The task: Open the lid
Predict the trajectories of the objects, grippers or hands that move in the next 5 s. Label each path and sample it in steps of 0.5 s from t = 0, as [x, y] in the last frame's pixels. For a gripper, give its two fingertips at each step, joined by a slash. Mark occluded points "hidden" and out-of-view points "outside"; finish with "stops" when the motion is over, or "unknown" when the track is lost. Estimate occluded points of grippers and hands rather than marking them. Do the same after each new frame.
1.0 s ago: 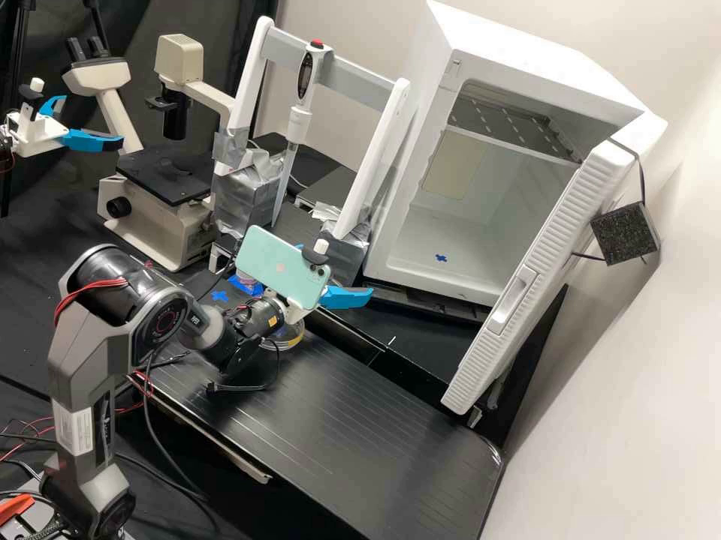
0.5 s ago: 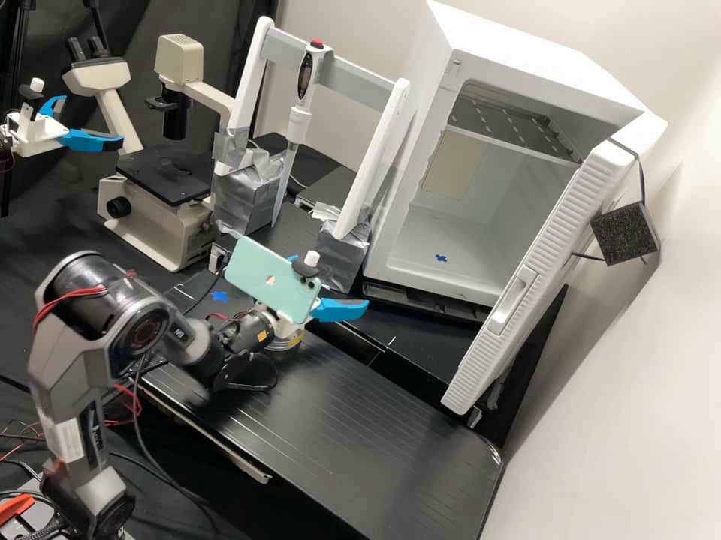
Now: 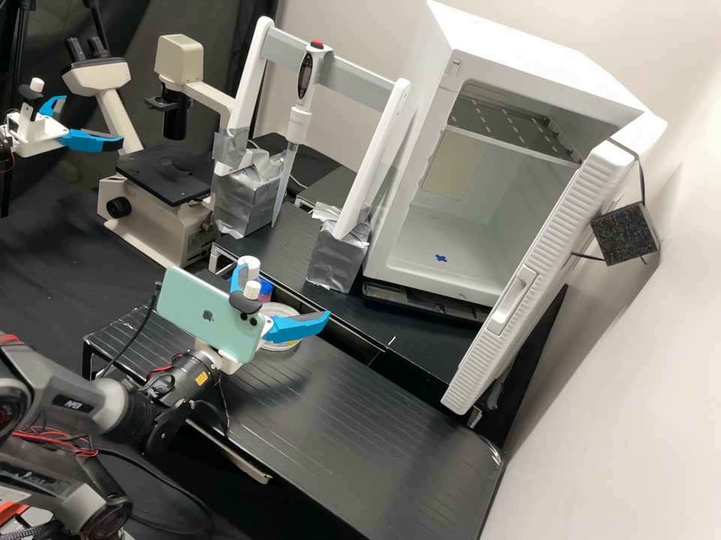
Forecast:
clear petri dish lid: [274, 323] [274, 323] [274, 323] [273, 322] [272, 321] [270, 320] [275, 320] [301, 325] [315, 337] [311, 338] [309, 339]
robot's right gripper: [326, 315]/[264, 276] [319, 323]/[257, 285] [316, 338]/[255, 301] [308, 332]/[268, 308] [307, 327]/[267, 303] [304, 326]/[264, 301] [304, 326]/[263, 302] [332, 336]/[291, 308] [354, 363]/[318, 326] [343, 355]/[305, 321] [339, 352]/[301, 320]

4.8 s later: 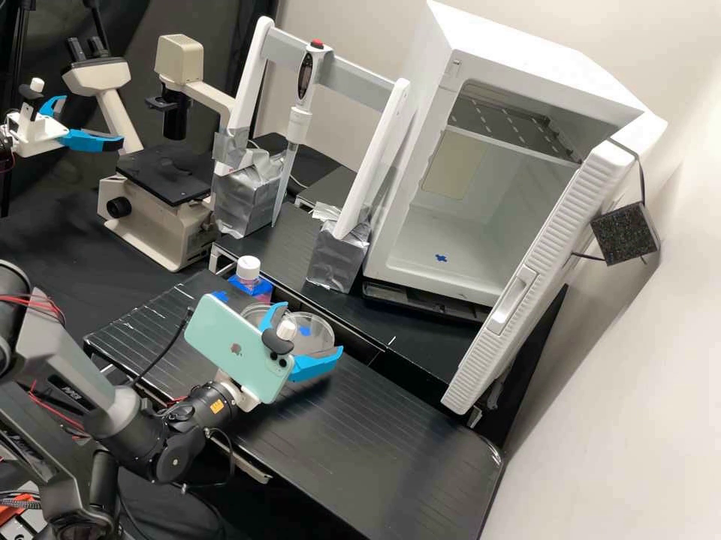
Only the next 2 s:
clear petri dish lid: [305, 335] [313, 345] [328, 360] [337, 371] [338, 372]
robot's right gripper: [339, 352]/[301, 319] [340, 356]/[303, 323] [363, 385]/[330, 348] [375, 401]/[325, 345] [379, 393]/[328, 337]

